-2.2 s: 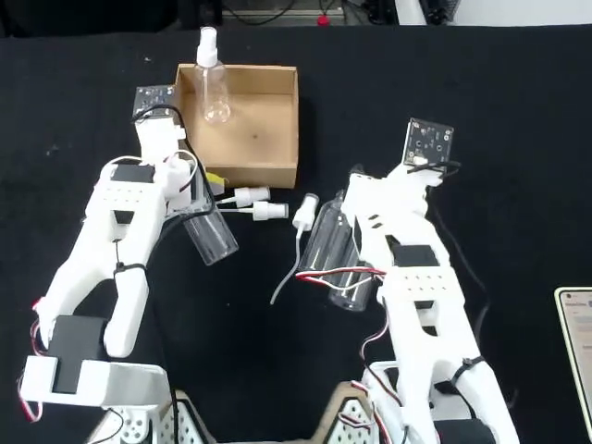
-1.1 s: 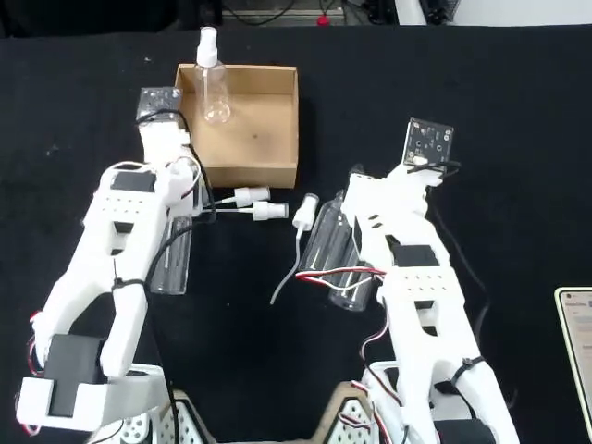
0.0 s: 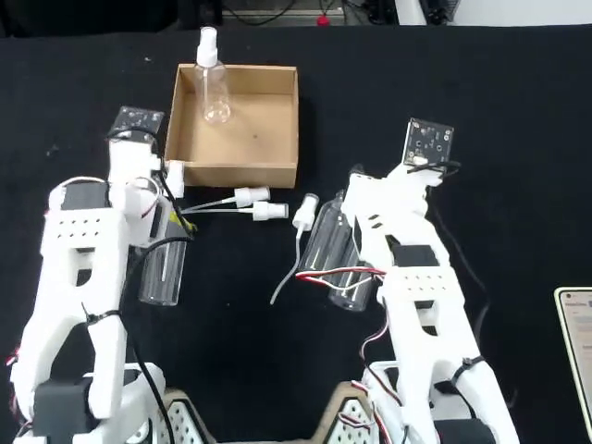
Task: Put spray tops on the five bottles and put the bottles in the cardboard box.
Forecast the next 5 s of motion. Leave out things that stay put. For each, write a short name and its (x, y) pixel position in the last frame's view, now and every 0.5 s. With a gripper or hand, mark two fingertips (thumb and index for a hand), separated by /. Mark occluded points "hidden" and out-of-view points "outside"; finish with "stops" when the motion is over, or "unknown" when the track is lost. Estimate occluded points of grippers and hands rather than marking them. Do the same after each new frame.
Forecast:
clear plastic bottle: (166, 260) (166, 260) (166, 260) (166, 260) (166, 260) (164, 260) (162, 263) (161, 269) (160, 272) (158, 276) (155, 279)
white spray top: (171, 209) (171, 209) (171, 209) (171, 209) (171, 209) (170, 209) (169, 212) (169, 216) (169, 221) (169, 226) (169, 228)
left gripper: (142, 220)/(196, 228) (146, 229)/(201, 237) (147, 228)/(202, 234) (147, 227)/(203, 232) (148, 226)/(203, 230) (149, 223)/(200, 227) (149, 221)/(195, 227) (150, 222)/(192, 230) (147, 225)/(191, 235) (144, 229)/(190, 241) (142, 230)/(190, 243)

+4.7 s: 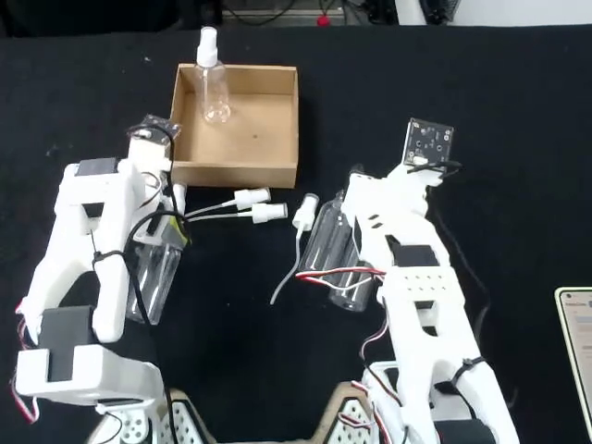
clear plastic bottle: (157, 277) (154, 280) (152, 281) (151, 282) (141, 287) (131, 292) (125, 293) (119, 295) (115, 297) (107, 293) (108, 286)
white spray top: (169, 228) (169, 228) (168, 228) (167, 228) (162, 227) (159, 227) (158, 227) (157, 227) (157, 227) (154, 226) (151, 223)
left gripper: (142, 230)/(190, 243) (142, 230)/(191, 243) (138, 232)/(187, 247) (136, 243)/(185, 259) (134, 248)/(178, 261) (127, 250)/(169, 265) (119, 254)/(164, 275) (111, 258)/(159, 284) (107, 261)/(156, 289) (108, 263)/(146, 287) (105, 258)/(139, 280)

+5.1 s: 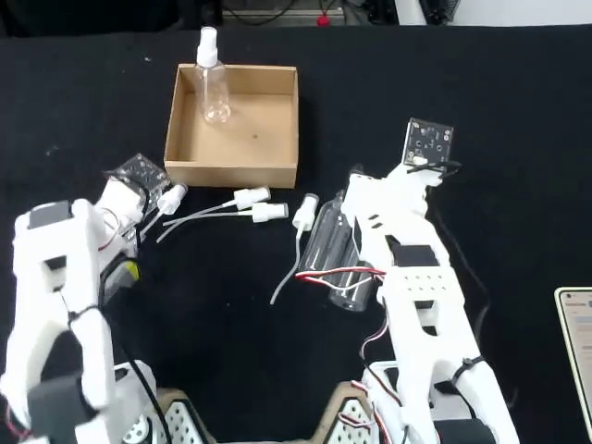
clear plastic bottle: (109, 285) (124, 283) (113, 280) (103, 270) (125, 273) (134, 266) (137, 266) (138, 265) (146, 268) (173, 248) (205, 222)
white spray top: (298, 238) (298, 238) (298, 238) (298, 238) (298, 238) (297, 238) (289, 235) (294, 243) (309, 232) (334, 195) (361, 153)
clear plastic bottle: (326, 237) (326, 237) (326, 237) (326, 237) (326, 237) (326, 239) (328, 248) (337, 256) stops
clear plastic bottle: (358, 265) (358, 265) (358, 265) (358, 265) (358, 265) (358, 265) (371, 270) (375, 272) stops
left gripper: (105, 256)/(138, 278) (117, 272)/(151, 297) (103, 267)/(140, 286) (91, 258)/(130, 273) (116, 240)/(158, 249) (126, 232)/(170, 236) (127, 231)/(171, 233) (127, 230)/(171, 232) (135, 233)/(182, 237) (161, 221)/(208, 231) (191, 205)/(236, 222)
right gripper: (353, 167)/(362, 166) (341, 178)/(352, 176) (312, 188)/(333, 186) (300, 192)/(333, 190) (295, 198)/(331, 194) (290, 207)/(326, 201) (290, 211)/(323, 206) (293, 213)/(315, 210) (308, 194)/(326, 192) (336, 148)/(355, 150) (366, 96)/(388, 102)

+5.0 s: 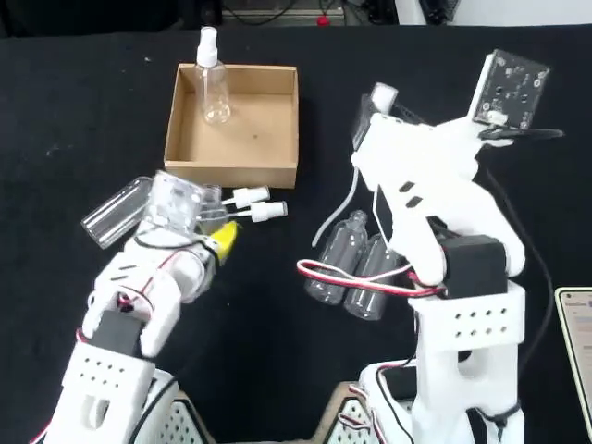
clear plastic bottle: (205, 222) (263, 228) (285, 235) (310, 236) stops
white spray top: (361, 153) (374, 118) (384, 106) (379, 109) (379, 118) (383, 118) (355, 155) (340, 183) (327, 208) (324, 213) (321, 214)
left gripper: (191, 205)/(236, 222) (255, 205)/(299, 232) (283, 201)/(326, 231) (311, 206)/(349, 241) stops
right gripper: (366, 96)/(388, 102) (383, 56)/(410, 66) (391, 43)/(421, 49) (386, 44)/(414, 51) (387, 59)/(417, 64) (389, 60)/(422, 63) (361, 97)/(389, 101) (343, 139)/(371, 142) (327, 178)/(356, 179) (320, 190)/(351, 185) (316, 196)/(361, 181)

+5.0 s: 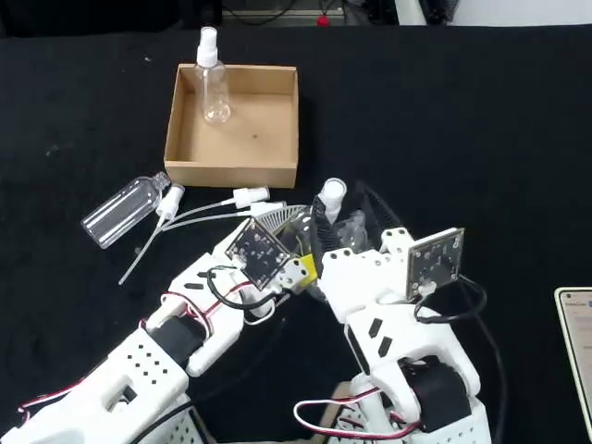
clear plastic bottle: (305, 235) (302, 231) (290, 222) (206, 188) (187, 151) (168, 126) (171, 127) (181, 120) (185, 117) (188, 115) (190, 119)
white spray top: (321, 214) (319, 212) (307, 201) (210, 166) (189, 126) (167, 100) (165, 102) (172, 94) (177, 90) (181, 89) (185, 94)
left gripper: (307, 205)/(345, 239) (304, 202)/(342, 234) (290, 191)/(332, 220) (188, 154)/(244, 169) (169, 116)/(224, 128) (151, 93)/(202, 100) (149, 99)/(199, 99) (159, 95)/(206, 89) (165, 91)/(210, 84) (170, 88)/(214, 81) (171, 91)/(217, 87)
right gripper: (316, 196)/(361, 181) (337, 193)/(393, 173) (361, 170)/(423, 154) (360, 162)/(417, 157) (340, 185)/(390, 180) (327, 199)/(374, 193) stops

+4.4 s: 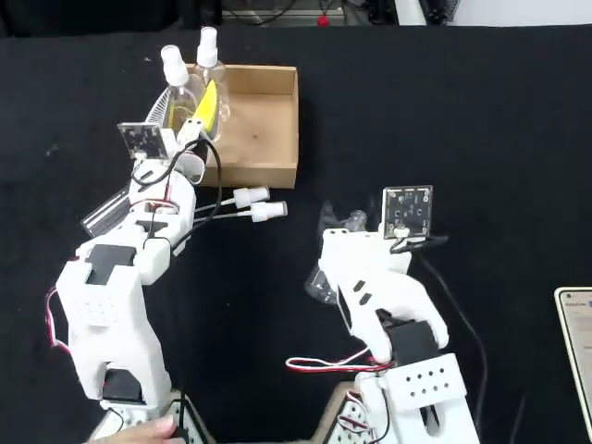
clear plastic bottle: (188, 114) (190, 118) (192, 122) (194, 127) (197, 131) stops
white spray top: (180, 88) (184, 93) (188, 98) (191, 104) (194, 110) stops
left gripper: (169, 87)/(214, 80) (170, 91)/(217, 85) (172, 94)/(220, 91) (173, 98)/(223, 97) (169, 96)/(223, 95) (166, 96)/(221, 96) (145, 114)/(201, 113) (111, 142)/(167, 141) (77, 169)/(134, 168) (71, 181)/(126, 186) (86, 181)/(136, 197)
human hand: (182, 441)/(172, 423) (177, 440)/(167, 421) (172, 439)/(163, 418) (167, 438)/(158, 416) (150, 440)/(145, 427) outside outside outside outside outside outside

